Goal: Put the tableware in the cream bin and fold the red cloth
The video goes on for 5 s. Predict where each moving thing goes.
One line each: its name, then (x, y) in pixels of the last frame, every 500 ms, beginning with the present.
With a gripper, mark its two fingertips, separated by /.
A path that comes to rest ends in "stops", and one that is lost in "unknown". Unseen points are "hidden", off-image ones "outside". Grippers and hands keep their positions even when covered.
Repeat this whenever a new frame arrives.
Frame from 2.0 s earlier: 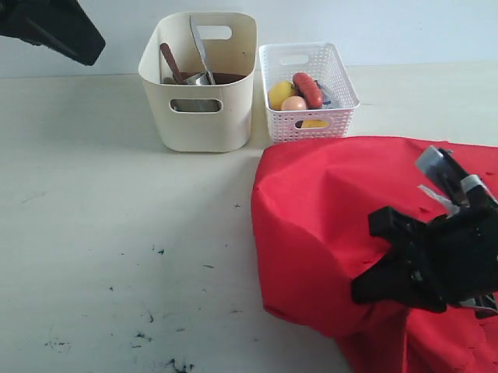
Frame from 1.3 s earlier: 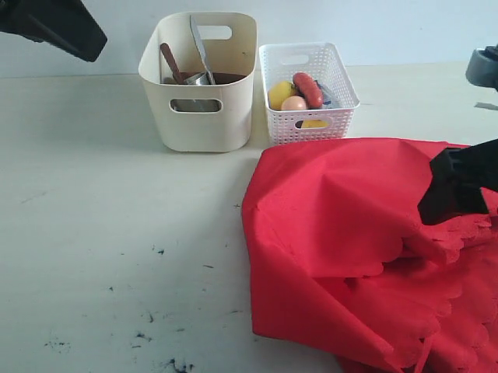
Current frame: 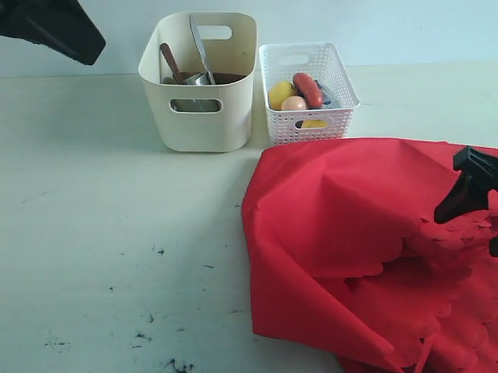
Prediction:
red cloth with scalloped edge: (375, 249) (374, 247) (379, 227) (403, 184) (411, 165) (391, 179) (393, 186) (395, 194) (395, 194) (402, 202) (411, 184)
robot's right gripper: (422, 214)/(468, 245) (386, 199)/(418, 236) (371, 118)/(371, 120) outside outside (397, 106)/(398, 108) (405, 175)/(426, 194) (448, 115)/outside (400, 115)/(428, 130) (388, 198)/(389, 198) (493, 218)/(494, 218)

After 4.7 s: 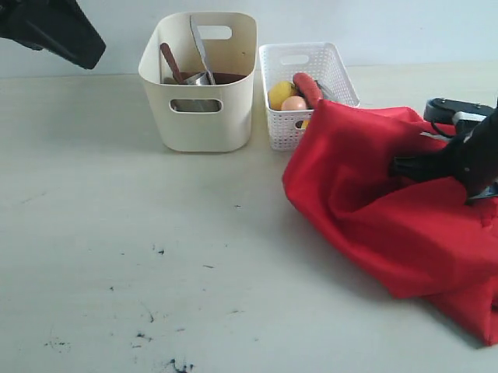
red cloth with scalloped edge: (406, 207) (415, 168) (423, 130) (429, 100) (428, 103) stops
robot's left gripper: (136, 116)/(192, 142) (136, 116)/(192, 142) (141, 101)/(199, 125) (142, 98)/(201, 119) (151, 67)/(211, 85) (171, 59)/(180, 62) outside outside (6, 241)/(7, 241) (4, 240)/(5, 240) outside
robot's right gripper: (418, 213)/(419, 213) (470, 196)/(470, 196) (448, 135)/(448, 135) (414, 109)/(414, 110) (484, 71)/(485, 72) outside outside outside outside outside outside

